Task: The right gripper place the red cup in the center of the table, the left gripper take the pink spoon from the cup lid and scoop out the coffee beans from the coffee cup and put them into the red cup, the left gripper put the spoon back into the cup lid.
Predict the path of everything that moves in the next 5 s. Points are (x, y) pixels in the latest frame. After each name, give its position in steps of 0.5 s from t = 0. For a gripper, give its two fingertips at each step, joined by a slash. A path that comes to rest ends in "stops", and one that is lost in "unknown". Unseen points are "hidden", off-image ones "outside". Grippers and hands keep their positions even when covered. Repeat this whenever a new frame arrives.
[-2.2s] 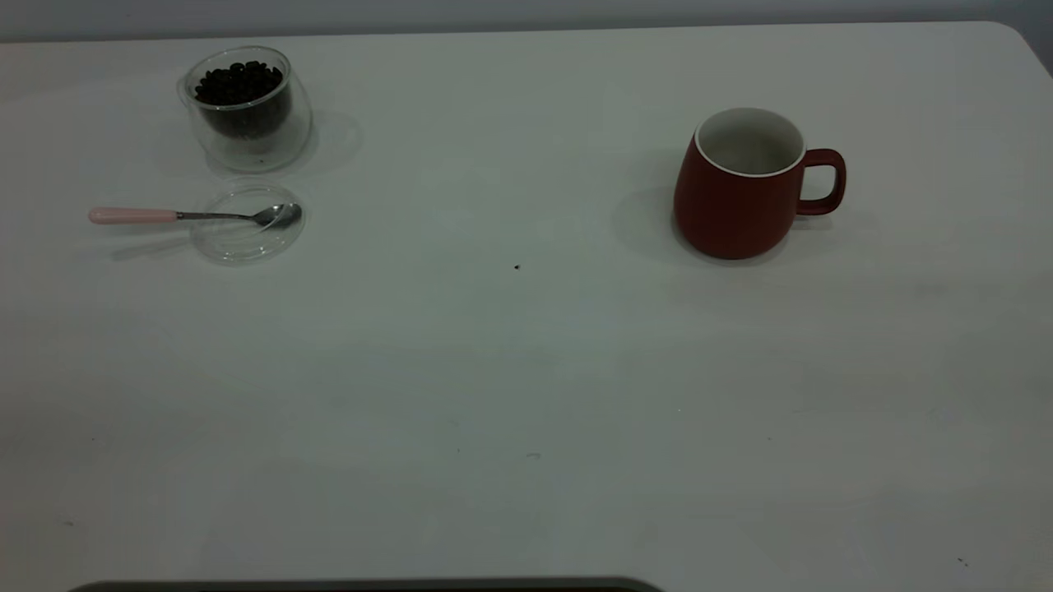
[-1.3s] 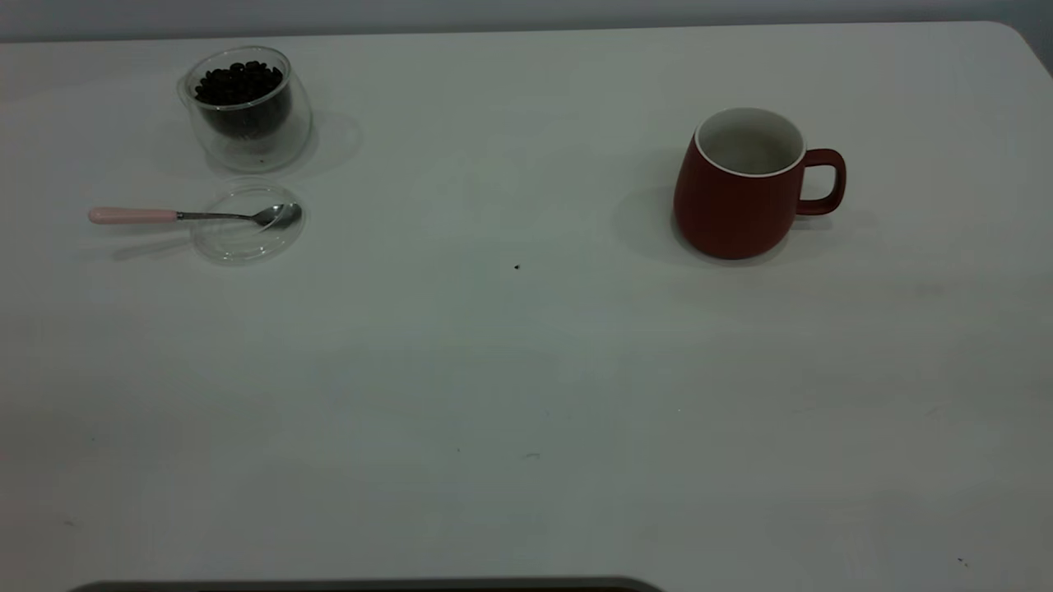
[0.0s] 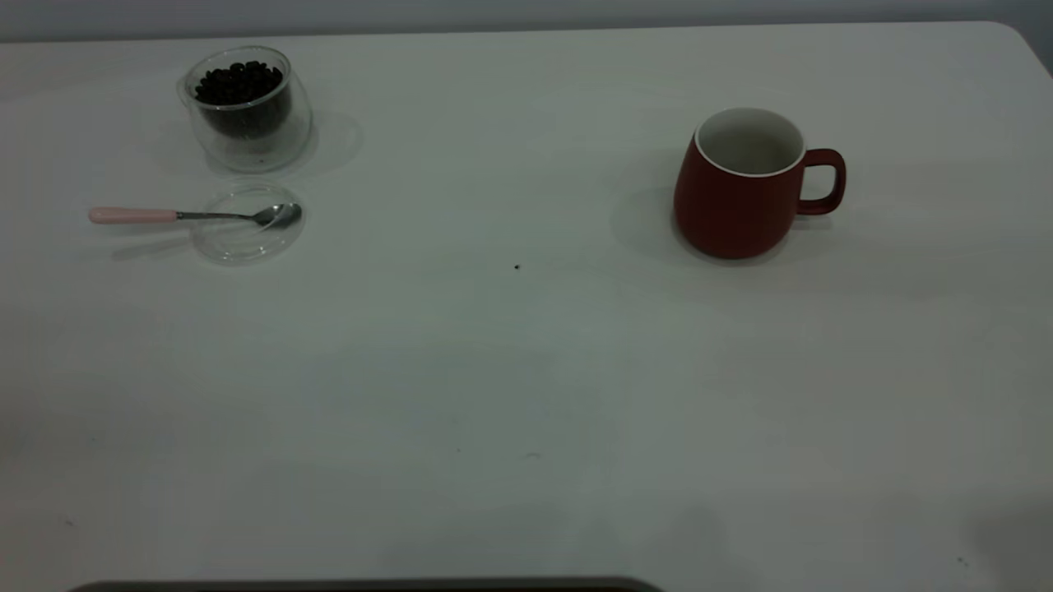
red cup: (750, 183) (750, 183) (750, 183) (729, 178) (637, 162) (588, 168) (540, 173) (525, 174) stops
robot's right gripper: outside (969, 92)/(1028, 67) (867, 178)/(878, 126) (802, 198)/(816, 149) (656, 188)/(669, 138) (572, 186)/(582, 133) outside outside outside outside outside

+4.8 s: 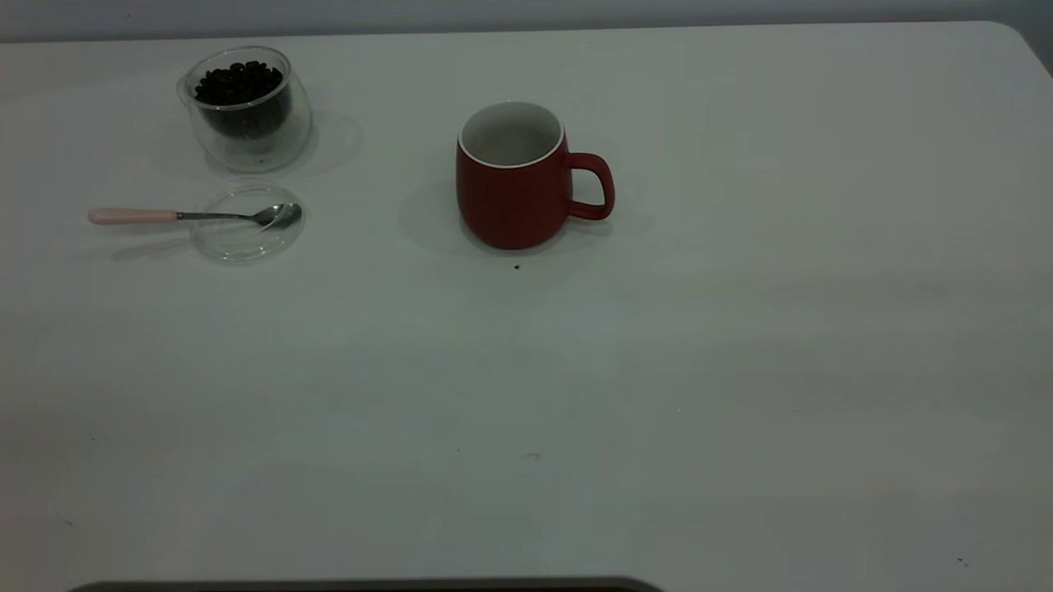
robot's left gripper: outside outside outside outside outside outside/(12, 155) (10, 211)/(47, 186) (62, 236)/(100, 200) (103, 242)/(132, 204) (127, 246)/(151, 207) (154, 247)/(177, 208)

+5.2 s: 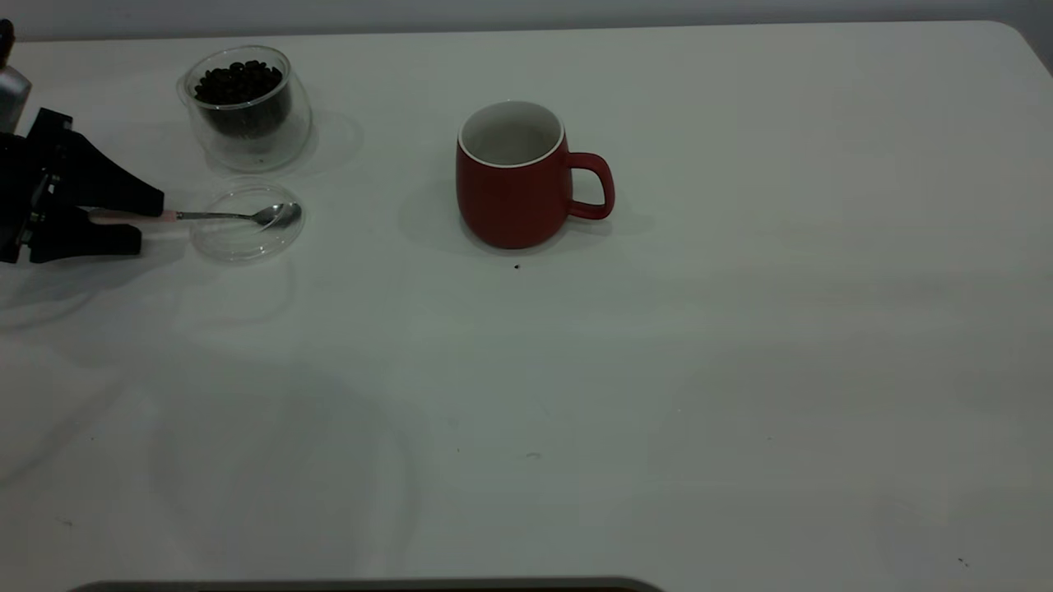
pink-handled spoon: (196, 215) (195, 208) (176, 203) (163, 141) (134, 64) (145, 54) (173, 70) (182, 75) (173, 87) (159, 82) (141, 72)
robot's left gripper: (158, 245)/(179, 209) (163, 226)/(169, 215) (135, 221)/(139, 212) (124, 167)/(126, 157) (100, 51)/(101, 40) (106, 78)/(109, 70) (163, 86)/(168, 79) (166, 96)/(171, 88) (158, 103)/(162, 94) (151, 96)/(155, 86) (120, 91)/(122, 80)

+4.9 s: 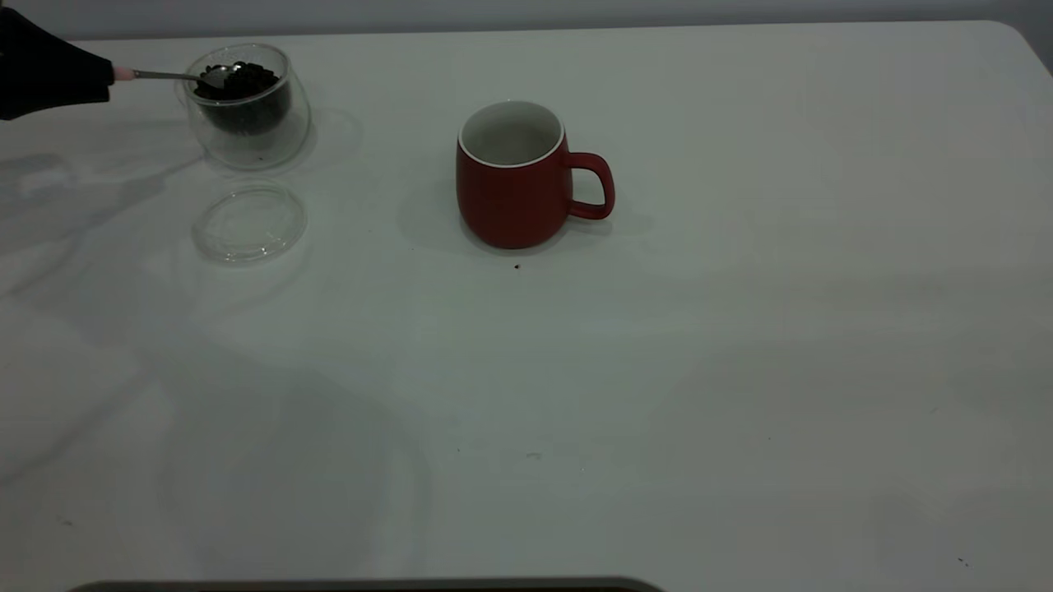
pink-handled spoon: (140, 74) (145, 65) (161, 56) (165, 53) (225, 54) (302, 68) (380, 83) (436, 95) (433, 94) (351, 32) (180, 70)
robot's left gripper: (123, 92)/(125, 81) (123, 86)/(125, 75) (128, 77)/(128, 65) (128, 75)/(128, 63) (204, 75)/(205, 63) (315, 84)/(317, 72) (364, 96)/(367, 86) (395, 105)/(399, 99) (395, 105)/(398, 102) (301, 32)/(303, 24) (90, 54)/(93, 44)

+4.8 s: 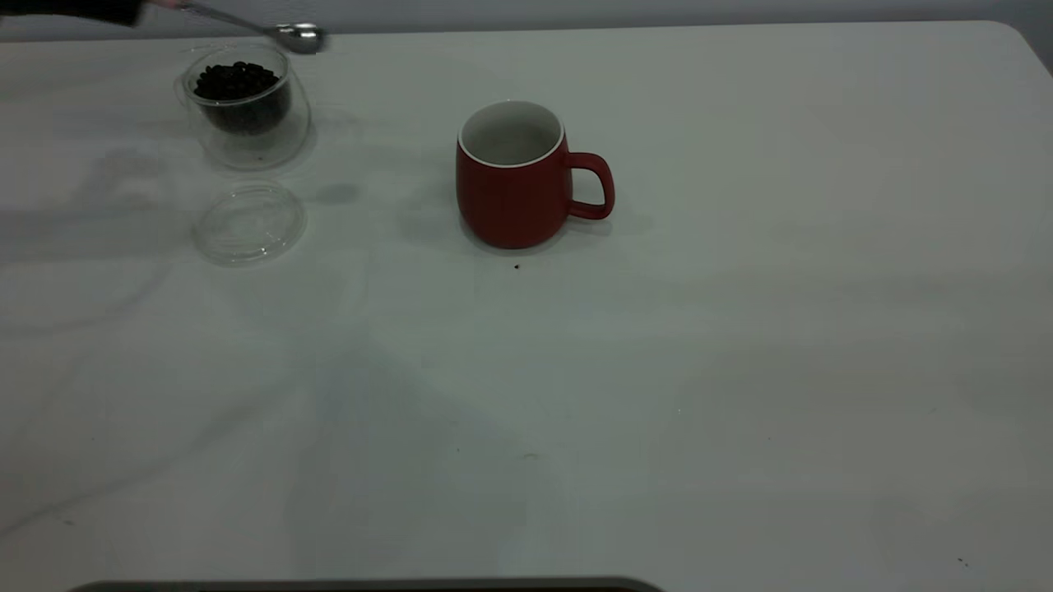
pink-handled spoon: (214, 15) (136, 149) (191, 211) (195, 214) (201, 217) stops
robot's left gripper: (156, 20)/(159, 10) (89, 164)/(94, 155) (158, 221)/(161, 212) (160, 224)/(163, 216) (151, 242)/(168, 203) (83, 222)/(97, 174) outside outside outside outside outside

